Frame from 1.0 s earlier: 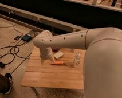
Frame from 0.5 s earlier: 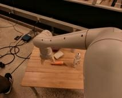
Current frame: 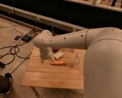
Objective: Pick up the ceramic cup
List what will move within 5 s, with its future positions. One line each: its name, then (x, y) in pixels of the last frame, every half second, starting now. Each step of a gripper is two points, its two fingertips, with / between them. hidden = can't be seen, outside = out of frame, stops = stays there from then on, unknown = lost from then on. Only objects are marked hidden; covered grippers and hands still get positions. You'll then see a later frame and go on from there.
robot's right gripper: (43, 64)/(55, 63) (43, 64)/(55, 63) (43, 64)/(55, 63) (43, 64)/(55, 63) (48, 59)/(59, 58) (56, 53)/(67, 53) (62, 49)/(72, 50) (66, 46)/(77, 47) (70, 45)/(80, 47) (72, 45)/(81, 48) (73, 45)/(82, 49)

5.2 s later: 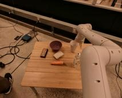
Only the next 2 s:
white cup: (74, 46) (74, 46) (74, 46) (71, 45) (70, 46)
robot's right gripper: (74, 45)/(81, 49) (74, 46)/(80, 50) (76, 48)/(77, 49) (75, 48)/(75, 48) (73, 49)/(74, 49)

